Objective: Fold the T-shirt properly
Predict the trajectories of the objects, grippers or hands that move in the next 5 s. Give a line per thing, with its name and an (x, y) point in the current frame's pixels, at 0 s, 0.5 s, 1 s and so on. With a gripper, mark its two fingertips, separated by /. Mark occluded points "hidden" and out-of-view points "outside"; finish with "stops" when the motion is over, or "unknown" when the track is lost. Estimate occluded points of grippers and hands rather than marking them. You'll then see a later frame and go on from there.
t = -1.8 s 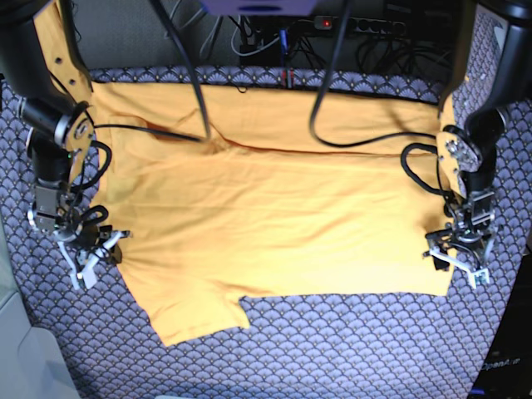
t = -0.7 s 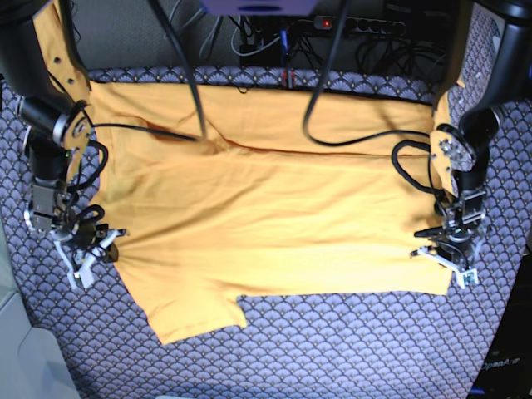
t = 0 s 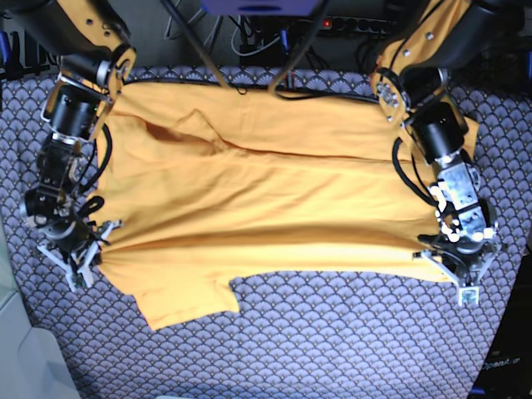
yellow T-shirt: (268, 190) (264, 170) (262, 155) (262, 150) (265, 147) (267, 144) stops
robot's left gripper: (453, 274)/(452, 274) (468, 230)/(467, 230) (474, 198)/(473, 197) (468, 165)/(467, 165) (484, 167)/(482, 166) (479, 163)/(478, 162) (471, 152)/(470, 152) (496, 153)/(467, 149) (497, 152)/(468, 148) (489, 147)/(460, 144) (487, 148)/(459, 144)
robot's right gripper: (101, 260)/(100, 260) (94, 207)/(92, 208) (94, 160)/(93, 161) (100, 133)/(99, 133) (98, 129)/(97, 129) (100, 118)/(98, 118) (103, 105)/(102, 106) (110, 102)/(91, 109) (73, 126)/(53, 132) (121, 214)/(103, 224) (144, 205)/(127, 213)

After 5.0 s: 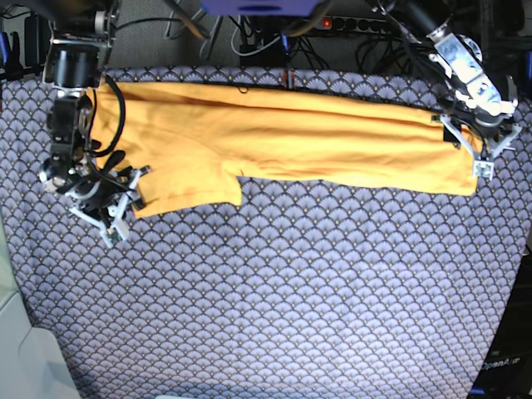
yellow T-shirt: (267, 143) (267, 145) (267, 145) (267, 145) (267, 145) (267, 145) (267, 146) (267, 146) (271, 144) (275, 142) (278, 140)
robot's left gripper: (487, 148)/(459, 144) (477, 154)/(449, 151) (458, 151)/(456, 151) stops
robot's right gripper: (144, 205)/(127, 213) (146, 205)/(129, 214) (138, 210)/(137, 211) (132, 211)/(131, 212) (143, 207)/(128, 216) (165, 200)/(144, 212) (153, 209)/(132, 219) (151, 205)/(149, 207) (141, 202)/(139, 203) (140, 154)/(138, 156) (140, 116)/(138, 118)

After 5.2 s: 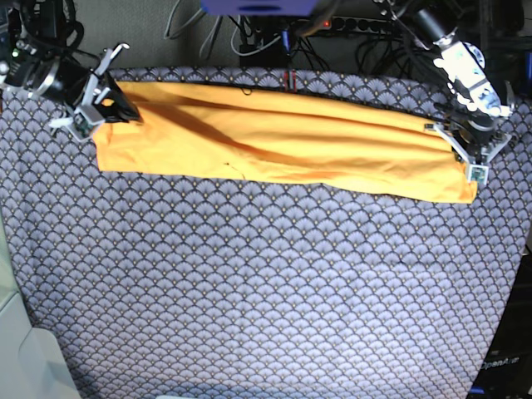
robot's left gripper: (459, 149)/(457, 149) (461, 149)/(459, 149) (461, 149)/(459, 148) (464, 146)/(462, 146) (480, 142)/(462, 139) (488, 138)/(468, 134) (515, 153)/(484, 150) (487, 160)/(458, 159) (485, 159)/(456, 160) (475, 165)/(448, 167) (457, 171)/(454, 172)
robot's right gripper: (139, 115)/(137, 116) (123, 120)/(121, 122) (123, 122)/(118, 127) (139, 114)/(120, 130) (150, 114)/(131, 131) (150, 115)/(131, 131) (150, 117)/(131, 134) (154, 115)/(135, 132) stops

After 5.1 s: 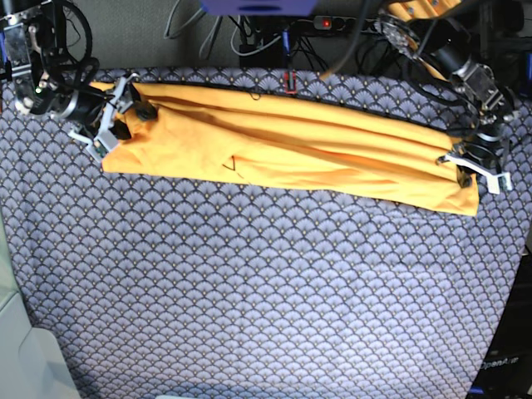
yellow T-shirt: (281, 145) (281, 138) (274, 134) (263, 136) (256, 139) (246, 141) (238, 138) (237, 138) stops
robot's left gripper: (457, 170)/(454, 171) (465, 142)/(462, 142) (459, 157)/(456, 157) (418, 170)/(414, 168) (340, 190)/(337, 187) (266, 177)/(264, 174) (250, 159)/(248, 155) (254, 166)/(241, 140) (277, 178)/(259, 154) (369, 179)/(345, 164) (360, 160)/(338, 149)

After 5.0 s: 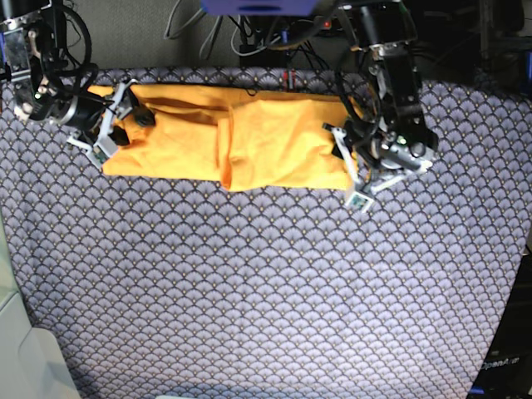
yellow T-shirt: (233, 137) (233, 137) (233, 137) (233, 137) (234, 137) (237, 137) (241, 138) (247, 139) (258, 140) (274, 143) (287, 142)
robot's left gripper: (360, 160)/(338, 149) (362, 162)/(340, 150) (363, 162)/(341, 150) (366, 162)/(344, 150) (366, 162)/(344, 150) (366, 162)/(345, 150) (367, 163)/(346, 151) (405, 168)/(382, 159) (433, 158)/(410, 149) (439, 148)/(416, 139) (502, 138)/(479, 132)
robot's right gripper: (153, 122)/(135, 139) (121, 142)/(101, 159) (116, 141)/(95, 152) (112, 133)/(92, 140) (122, 129)/(103, 135) (120, 129)/(118, 130) (132, 134)/(129, 136) (149, 135)/(146, 137) (175, 148)/(172, 150) (222, 169)/(219, 171) (273, 144)/(271, 147)

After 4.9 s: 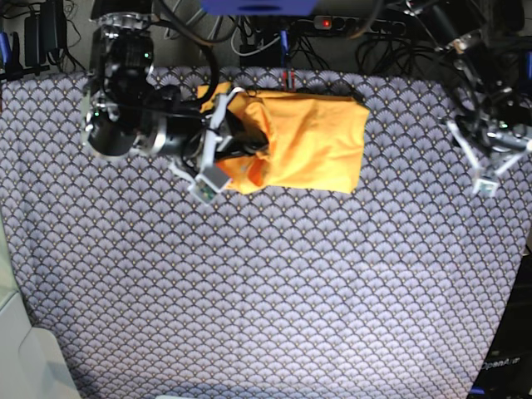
yellow T-shirt: (285, 141) (294, 145) (301, 147) (304, 146) stops
robot's left gripper: (484, 143)/(461, 137) (512, 118)/(490, 113) (508, 110)/(485, 105) (507, 110)/(485, 105) (508, 110)/(485, 105) (507, 110)/(485, 105) (495, 110)/(473, 105) (496, 103)/(474, 98) (496, 97)/(474, 92) (494, 95)/(472, 90) (490, 87)/(468, 82)
robot's right gripper: (263, 143)/(261, 146) (294, 155)/(292, 158) (339, 158)/(337, 161) (353, 155)/(351, 157) (349, 149)/(336, 165) (335, 167)/(327, 183) (288, 157)/(286, 159) (276, 147)/(275, 148) (340, 112)/(340, 114) (314, 127)/(313, 130) (288, 174)/(287, 175)

